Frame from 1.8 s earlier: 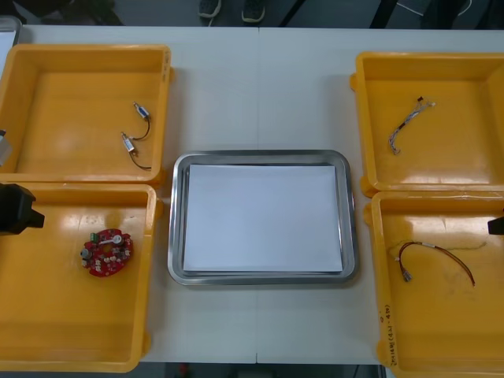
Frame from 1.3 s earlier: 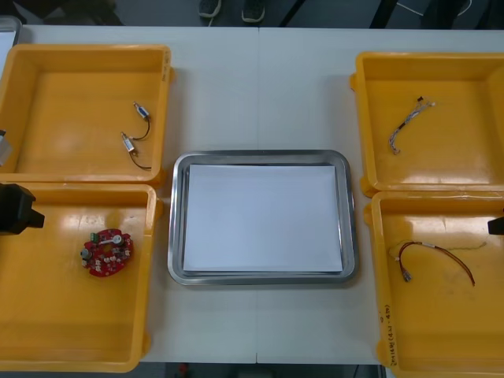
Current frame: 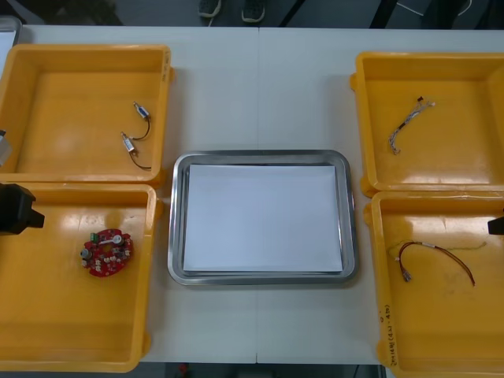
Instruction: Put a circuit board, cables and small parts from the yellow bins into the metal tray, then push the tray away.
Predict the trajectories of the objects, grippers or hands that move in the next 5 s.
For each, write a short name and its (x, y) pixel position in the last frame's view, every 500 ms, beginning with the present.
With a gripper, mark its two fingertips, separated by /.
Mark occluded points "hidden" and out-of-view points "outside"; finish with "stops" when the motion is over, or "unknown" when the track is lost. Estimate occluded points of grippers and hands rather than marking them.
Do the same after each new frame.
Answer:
robot's left gripper: (39, 224)/(9, 226) (39, 224)/(9, 226) (39, 224)/(9, 226) (39, 224)/(9, 226) (39, 224)/(9, 226) (39, 224)/(9, 226) (42, 233)/(12, 235) (57, 229)/(29, 230) (74, 232)/(48, 233) (84, 242)/(58, 242) (94, 249)/(69, 249)
robot's right gripper: (489, 229)/outside (489, 229)/outside (489, 229)/outside (489, 229)/outside (489, 229)/outside (489, 229)/outside (490, 228)/outside (490, 242)/outside (491, 259)/outside (473, 245)/(501, 238) (453, 245)/(477, 234)

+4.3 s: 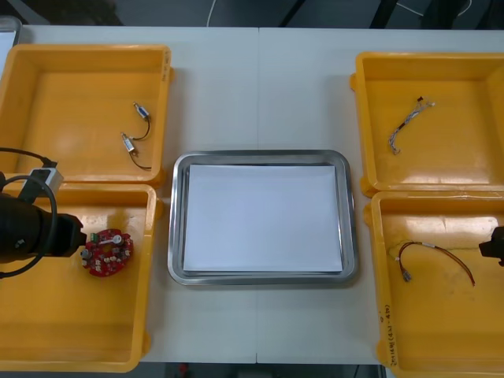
red circuit board: (107, 253) (106, 254) (104, 255) (102, 256) (92, 255) (80, 254) (72, 249) (88, 230) (125, 218) (175, 224) (206, 237)
red, black and yellow cable: (436, 257) (436, 257) (436, 257) (436, 257) (436, 257) (436, 257) (436, 257) (434, 254) (440, 249) (461, 249) (501, 245)
robot's left gripper: (81, 240)/(55, 240) (90, 246)/(65, 246) (95, 251)/(71, 251) (86, 253)/(79, 253) (87, 252)/(80, 252) (68, 251)/(60, 251) (51, 247)/(43, 247) (63, 229)/(55, 228) (114, 209)/(106, 207) (161, 217)/(153, 215) (193, 229)/(186, 227)
robot's right gripper: (482, 251)/outside (456, 243)/(481, 235) (448, 239)/(469, 225) (437, 249)/(456, 234) (430, 251)/(447, 235) (429, 252)/(446, 237) (425, 252)/(443, 237) (434, 246)/(435, 245) (438, 250)/(438, 250) (471, 245)/(472, 245) outside

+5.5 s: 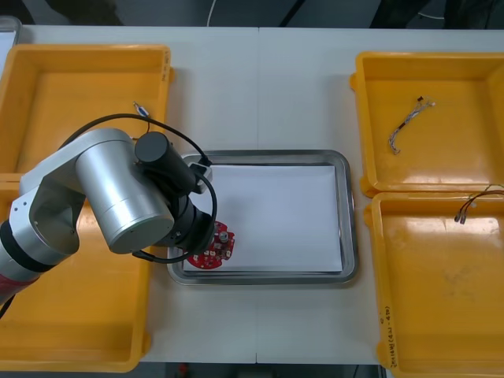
red, black and yellow cable: (498, 210) (489, 206) (480, 202) (475, 200) (461, 199) (411, 196) (358, 193) (339, 211) (320, 229) (305, 237) (296, 239)
robot's left gripper: (197, 237)/(190, 234) (197, 238)/(190, 236) (206, 241)/(183, 233) (197, 229)/(171, 223) (149, 190)/(120, 190) (103, 167)/(74, 172) (99, 141)/(71, 149) (101, 121)/(76, 131) (119, 121)/(96, 131) (136, 135)/(114, 144) (142, 144)/(121, 153)
robot's right gripper: outside outside outside outside (489, 198)/(489, 198) (441, 185)/(441, 184) (366, 178)/(366, 178) (316, 191)/(316, 190) (315, 215)/(315, 215) (299, 217)/(299, 216) (293, 221)/(293, 221)

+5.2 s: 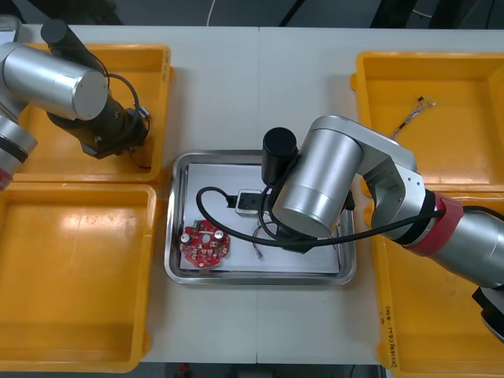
small silver solenoid with wire: (133, 150) (131, 149) (126, 145) (111, 135) (131, 144) (172, 173) (197, 194) (198, 196) stops
robot's left gripper: (141, 145)/(123, 152) (135, 147)/(129, 149) (127, 144)/(121, 146) (110, 129)/(103, 131) (131, 129)/(124, 131) (180, 162)/(172, 163) (206, 187)/(200, 186) (206, 192)/(199, 191) (213, 190)/(192, 189) (215, 187)/(190, 185) (181, 153)/(154, 158)
robot's right gripper: (292, 226)/(292, 225) (291, 242)/(295, 218) (297, 240)/(302, 214) (302, 203)/(310, 176) (337, 153)/(352, 128) (392, 113)/(413, 93) (433, 105)/(460, 89) (455, 103)/(484, 94) (436, 103)/(465, 99) (422, 98)/(450, 101) (410, 94)/(435, 104)

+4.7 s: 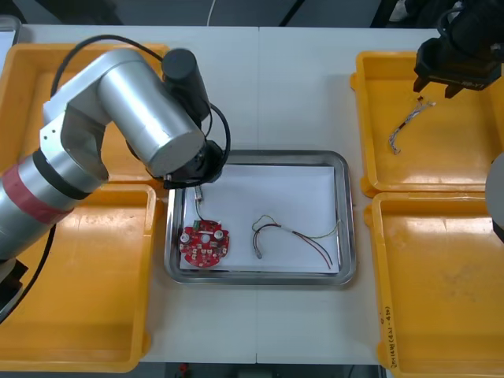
white and blue wire bundle: (409, 123) (409, 123) (409, 123) (409, 123) (409, 123) (409, 123) (409, 123) (408, 123) (403, 124) (406, 123) (431, 122)
robot's left gripper: (209, 174)/(183, 174) (156, 140)/(128, 146) (129, 114)/(103, 124) (126, 92)/(103, 105) (122, 81)/(102, 97) (134, 90)/(116, 105) (151, 101)/(133, 115) (152, 108)/(135, 123) (153, 107)/(136, 121) (148, 110)/(143, 115) (147, 107)/(142, 112)
robot's right gripper: (417, 92)/(443, 99) (408, 97)/(432, 108) (401, 108)/(422, 122) (394, 117)/(412, 132) (387, 113)/(403, 129) (387, 122)/(403, 138) (383, 124)/(398, 140) (382, 124)/(397, 140) (385, 128)/(395, 137) (393, 135)/(394, 136) (423, 136)/(423, 136)

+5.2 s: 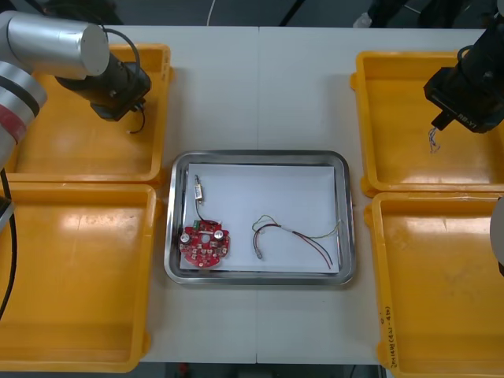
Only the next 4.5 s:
small silver solenoid with wire: (137, 112) (117, 102) (109, 99) (114, 103) (119, 106) stops
white and blue wire bundle: (441, 121) (430, 91) (413, 80) (361, 103) (310, 127) (289, 147) (287, 163) (286, 180) stops
robot's left gripper: (144, 103)/(139, 108) (122, 93)/(116, 99) (117, 90)/(110, 96) (126, 89)/(118, 93) (129, 97)/(121, 101) stops
robot's right gripper: (436, 129)/(436, 129) (426, 90)/(427, 91) (412, 79)/(412, 80) (365, 94)/(366, 93) (326, 121)/(327, 121) (312, 173)/(312, 172) (296, 188)/(296, 188) (302, 197)/(305, 183) (302, 201)/(307, 177) (313, 205)/(317, 180)

